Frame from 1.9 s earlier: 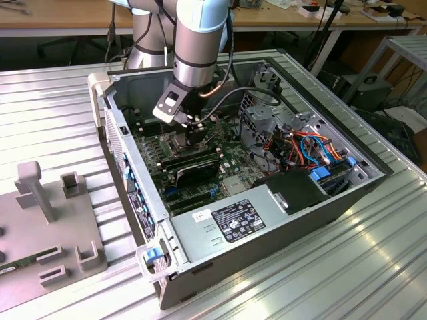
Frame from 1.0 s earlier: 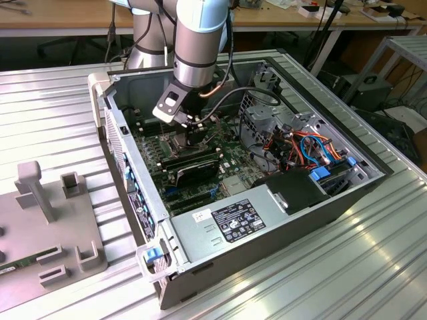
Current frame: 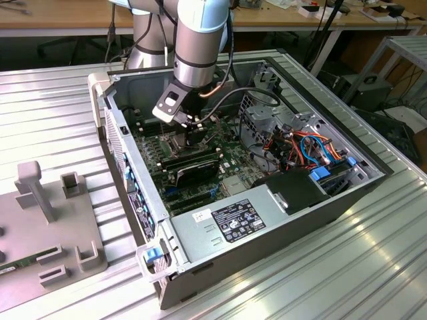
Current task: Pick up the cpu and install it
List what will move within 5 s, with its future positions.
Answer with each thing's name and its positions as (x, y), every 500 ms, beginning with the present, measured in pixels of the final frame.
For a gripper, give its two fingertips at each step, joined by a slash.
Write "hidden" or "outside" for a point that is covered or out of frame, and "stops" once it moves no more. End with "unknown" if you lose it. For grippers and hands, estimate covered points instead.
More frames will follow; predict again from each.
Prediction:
gripper: (189, 150)/(181, 137) (189, 150)/(181, 137) (189, 150)/(182, 137) (189, 151)/(182, 138) (189, 151)/(182, 138) (189, 151)/(182, 138) (190, 152)/(181, 136) (191, 148)/(181, 132) (192, 143)/(182, 126) stops

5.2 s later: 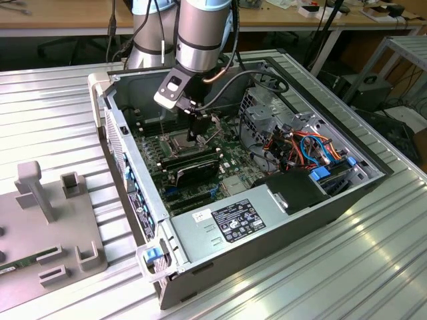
gripper: (192, 142)/(182, 126) (191, 141)/(184, 128) (189, 138)/(186, 132) (187, 135)/(187, 135) (187, 134)/(187, 134) (187, 134)/(187, 134) (187, 134)/(187, 134) (188, 131)/(188, 130) stops

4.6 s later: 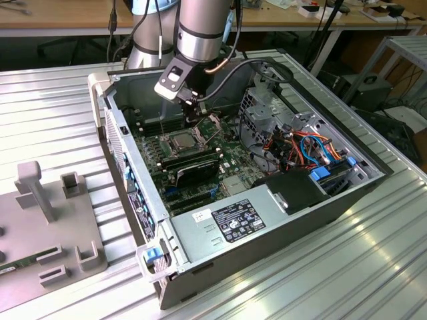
gripper: (188, 129)/(188, 129) (188, 129)/(188, 129) (188, 128)/(188, 128) (188, 128)/(188, 128) (189, 127)/(188, 127) (189, 127)/(189, 127) (189, 126)/(189, 126) (189, 125)/(189, 125) (189, 125)/(189, 125) (191, 125)/(191, 125) (195, 124)/(195, 124)

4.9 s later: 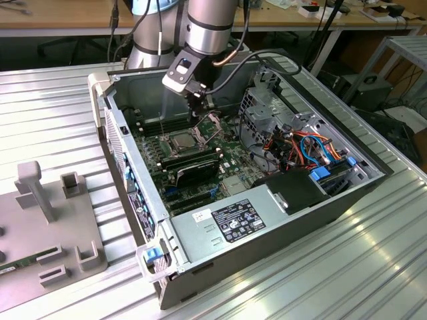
gripper: (194, 124)/(194, 124) (201, 123)/(201, 122) (207, 121)/(207, 121) (212, 120)/(212, 120) (213, 120)/(213, 120) (213, 120)/(213, 120) (213, 120)/(213, 120) (213, 119)/(213, 119) (217, 119)/(217, 118) (221, 118)/(220, 118) (224, 120)/(224, 120)

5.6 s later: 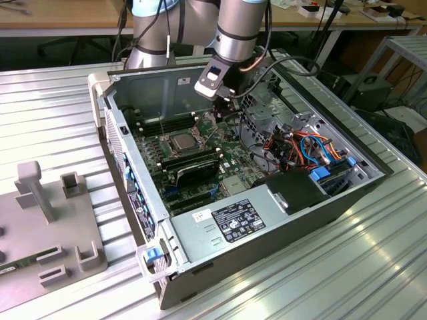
metal CPU socket retention bracket: (206, 128) (203, 128) (195, 132) (185, 140) stops
gripper: (218, 124)/(217, 124) (213, 125)/(213, 125) (208, 126)/(208, 126) (202, 128)/(202, 128) (198, 129)/(198, 129) stops

